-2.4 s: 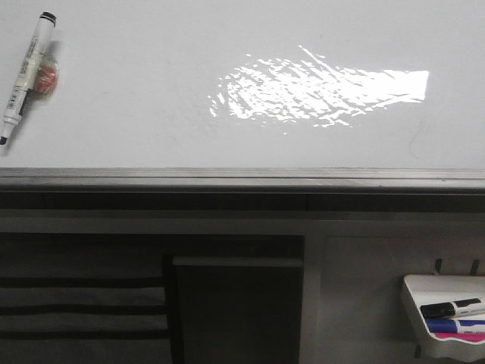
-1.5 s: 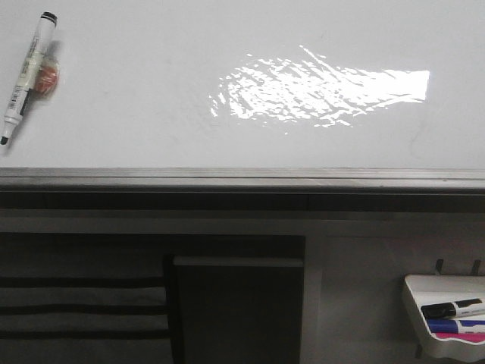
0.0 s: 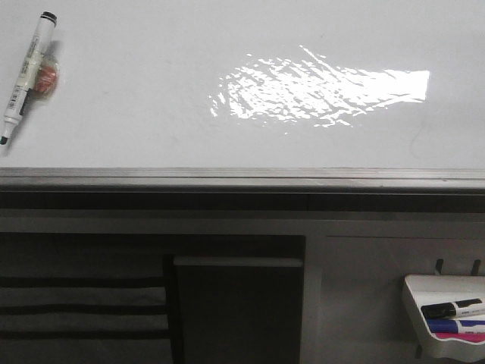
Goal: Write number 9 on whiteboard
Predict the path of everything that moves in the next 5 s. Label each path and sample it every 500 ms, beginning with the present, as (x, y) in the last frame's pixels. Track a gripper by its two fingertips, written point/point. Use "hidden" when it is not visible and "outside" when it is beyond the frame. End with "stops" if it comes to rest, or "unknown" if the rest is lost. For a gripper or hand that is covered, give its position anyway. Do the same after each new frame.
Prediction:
white marker with taped red magnet: (29, 76) (29, 76) (29, 76) (29, 76) (29, 76) (29, 76) (26, 69) (7, 41) (24, 17) (70, 19) (79, 20)
left gripper: outside outside outside outside outside (39, 99)/(4, 111) (45, 100)/(14, 102) outside (14, 45)/(3, 32) (45, 67)/(31, 47) (52, 71)/(36, 50)
right gripper: outside outside outside outside outside outside outside outside outside (242, 6)/(173, 11) (133, 19)/(163, 19)

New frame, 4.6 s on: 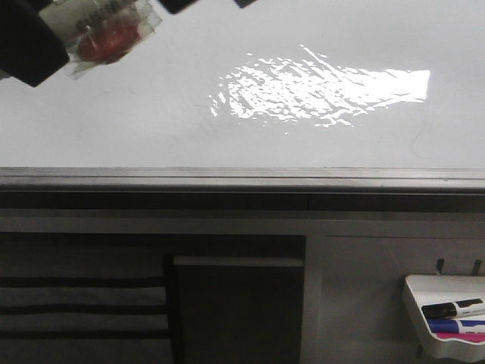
white marker with taped red magnet: (79, 20) (79, 20) (71, 21) (223, 32) (316, 48) (348, 57) (331, 72) (335, 73) (346, 103) (347, 17) (329, 17)
left gripper: (52, 71)/(36, 50) (52, 71)/(36, 50) (47, 77)/(32, 55) outside outside outside outside outside outside (190, 78)/(181, 38) (296, 90)/(276, 53)
right gripper: (242, 6)/(173, 11) (106, 23)/(161, 21) (121, 27)/(150, 20) (249, 32)/(277, 35) (329, 47)/(354, 55) (357, 55)/(380, 64) (339, 69)/(362, 76) (342, 69)/(366, 77) (367, 96)/(386, 102) (425, 2)/(413, 9) (426, 2)/(414, 9)

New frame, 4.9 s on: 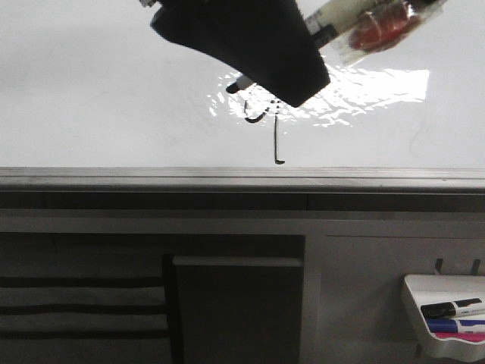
white marker with taped red magnet: (347, 17) (257, 14) (167, 10) (88, 39) (13, 76) stops
left gripper: (312, 93)/(292, 55) (230, 77)/(214, 44) (147, 61)/(135, 34) (91, 68)/(75, 72) (42, 82)/(19, 121) (5, 43)/(0, 83) outside outside outside outside outside

